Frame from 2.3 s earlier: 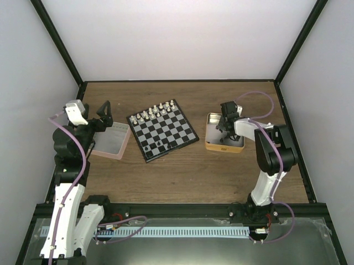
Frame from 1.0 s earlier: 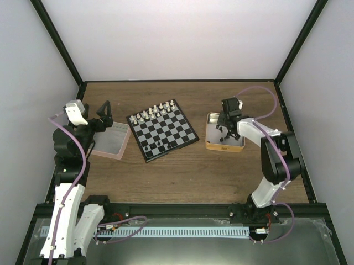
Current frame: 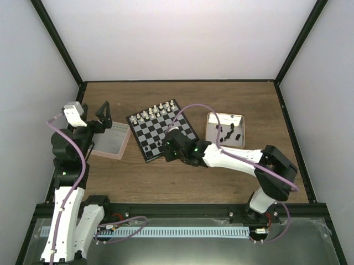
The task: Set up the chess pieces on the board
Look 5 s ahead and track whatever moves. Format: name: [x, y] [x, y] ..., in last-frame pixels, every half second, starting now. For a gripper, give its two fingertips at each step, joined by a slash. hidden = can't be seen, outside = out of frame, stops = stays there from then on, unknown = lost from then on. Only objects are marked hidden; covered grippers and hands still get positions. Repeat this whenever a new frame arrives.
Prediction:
robot's left gripper: [87, 104]/[108, 102] [86, 104]/[108, 103] [100, 105]/[118, 105] [140, 120]/[149, 116] [159, 122]/[165, 116] [163, 124]/[167, 120] [165, 126]/[167, 124] [165, 128]/[167, 127] [164, 129]/[166, 128] [166, 119]/[167, 117] [169, 116]/[169, 114]
robot's right gripper: [166, 149]/[167, 148] [159, 155]/[160, 154] [155, 151]/[156, 150] [168, 121]/[169, 120] [168, 126]/[169, 125] [169, 129]/[170, 128] [170, 130]/[171, 129] [170, 132]/[171, 132] [169, 131]/[175, 127] [173, 118]/[179, 119] [171, 117]/[172, 118]

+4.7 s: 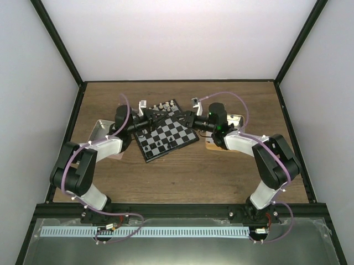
black chess piece: hidden [171, 116] [175, 113] hidden hidden hidden [180, 139] stops
robot's left gripper: [167, 116]/[167, 113] [169, 116]/[169, 114] [153, 119]/[158, 111] [112, 114]/[130, 109] [110, 117]/[129, 114] [109, 118]/[128, 116] stops
robot's right gripper: [172, 117]/[176, 118] [171, 118]/[171, 119] [174, 112]/[175, 112] [186, 126]/[187, 126] [179, 135]/[180, 135] [178, 139]/[183, 137] [177, 140]/[182, 138] [177, 140]/[180, 139] [178, 140]/[180, 139] [175, 138]/[181, 136] [170, 133]/[174, 132]

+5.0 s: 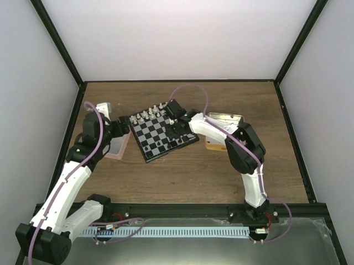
robot's left gripper: [109, 120]/[127, 117] [109, 120]/[127, 117] [108, 120]/[127, 117] [108, 120]/[127, 117] [109, 120]/[127, 117] [109, 120]/[127, 117] [109, 119]/[127, 116] [109, 120]/[127, 116] [109, 120]/[128, 116] [110, 120]/[128, 117] [120, 120]/[137, 118]
robot's right gripper: [170, 133]/[174, 132] [168, 137]/[171, 135] [168, 139]/[170, 138] [169, 137]/[171, 136] [165, 129]/[171, 126] [209, 117]/[217, 118] [216, 125]/[219, 126] [215, 125]/[219, 126] [217, 124]/[220, 125] [217, 125]/[220, 126] [211, 117]/[214, 117]

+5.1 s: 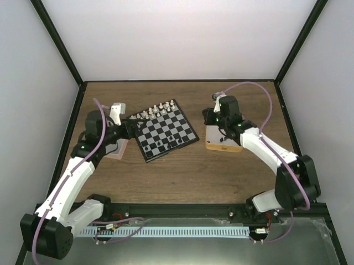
black chess piece: hidden [176, 135] [176, 134] [176, 134] [172, 132] hidden hidden hidden hidden [165, 141] [165, 141]
robot's left gripper: [132, 121]/[146, 121] [154, 125]/[161, 123] [174, 134]/[177, 131] [179, 135]/[180, 134] [177, 133]/[177, 132] [157, 131]/[158, 131] [161, 136]/[162, 136] [163, 137]/[164, 137] [163, 138]/[166, 139] [160, 128]/[168, 128] [159, 124]/[168, 125]
robot's right gripper: [203, 112]/[206, 112] [182, 130]/[182, 128] [179, 137]/[179, 135] [179, 138]/[179, 136] [179, 135]/[184, 127] [189, 124]/[200, 121] [189, 125]/[201, 123] [189, 127]/[201, 124] [189, 127]/[201, 125] [209, 115]/[220, 118] [226, 122]/[234, 125]

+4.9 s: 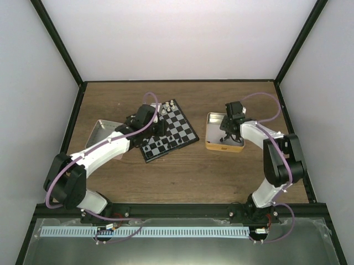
black chess piece: hidden hidden hidden [222, 108] [193, 117] [185, 121] [184, 123] [183, 124] hidden hidden hidden
robot's left gripper: [159, 124]/[168, 124] [160, 125]/[169, 126] [161, 125]/[170, 126] [159, 118]/[169, 119] [176, 117]/[184, 117] [184, 121]/[186, 121] [182, 119]/[183, 119] [182, 123]/[184, 123] [173, 124]/[174, 124] [153, 139]/[154, 139] [153, 151]/[154, 151]
robot's right gripper: [225, 124]/[234, 127] [229, 125]/[235, 127] [230, 125]/[233, 125] [221, 111]/[224, 111] [193, 122]/[194, 120] [186, 125]/[187, 122] [184, 127]/[185, 125] [183, 127]/[184, 125] [182, 127]/[188, 119] [187, 117]/[197, 112] [188, 119]/[199, 114]

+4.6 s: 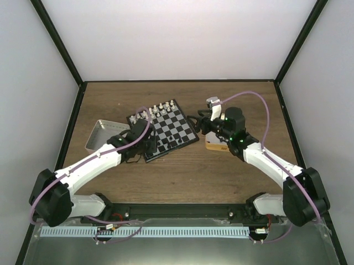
black chess piece: hidden hidden hidden hidden [227, 136] [227, 136] [227, 136] [225, 131] [213, 129] [208, 131] [208, 131]
robot's left gripper: [153, 143]/[154, 143] [154, 152]/[155, 152] [154, 150]/[156, 150] [152, 150]/[159, 151] [153, 141]/[161, 141] [144, 136]/[156, 136] [144, 135]/[156, 135] [145, 134]/[157, 133] [161, 129]/[172, 130] [183, 130]/[193, 132] [200, 128]/[207, 131]
robot's right gripper: [187, 117]/[198, 112] [188, 119]/[199, 115] [187, 120]/[198, 116] [189, 118]/[200, 115] [202, 115]/[213, 116] [219, 128]/[229, 132] [227, 133]/[232, 135] [225, 123]/[228, 124] [212, 121]/[214, 123] [208, 128]/[208, 131] [210, 128]/[210, 131]

